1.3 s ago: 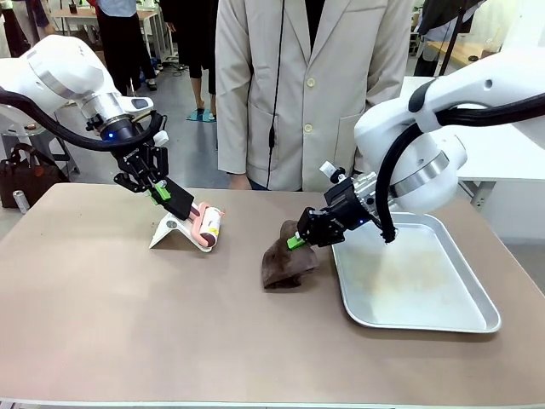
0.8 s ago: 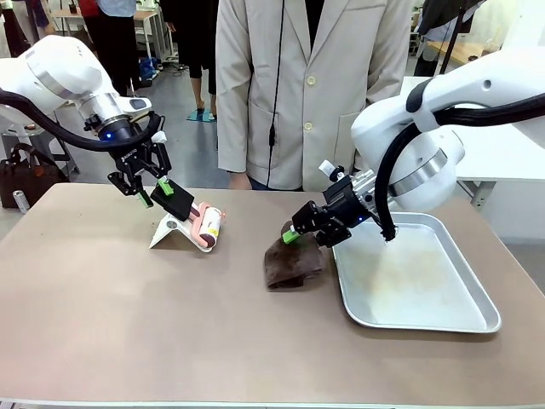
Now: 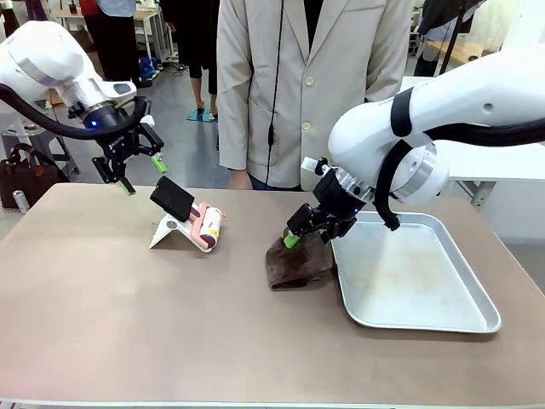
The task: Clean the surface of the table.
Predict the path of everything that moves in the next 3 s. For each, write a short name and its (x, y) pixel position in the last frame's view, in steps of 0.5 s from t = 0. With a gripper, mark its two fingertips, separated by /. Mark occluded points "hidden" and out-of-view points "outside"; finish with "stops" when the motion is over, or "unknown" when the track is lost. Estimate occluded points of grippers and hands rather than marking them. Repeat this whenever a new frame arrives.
robot's left gripper: (164, 174)/(135, 194) (140, 147)/(116, 173) (84, 141)/(72, 180) (53, 157)/(54, 199) (78, 142)/(85, 185) (84, 143)/(89, 185) (84, 143)/(90, 185)
robot's right gripper: (317, 247)/(287, 244) (326, 221)/(294, 219) (333, 207)/(307, 187) (393, 216)/(397, 177) (452, 219)/(474, 173) stops

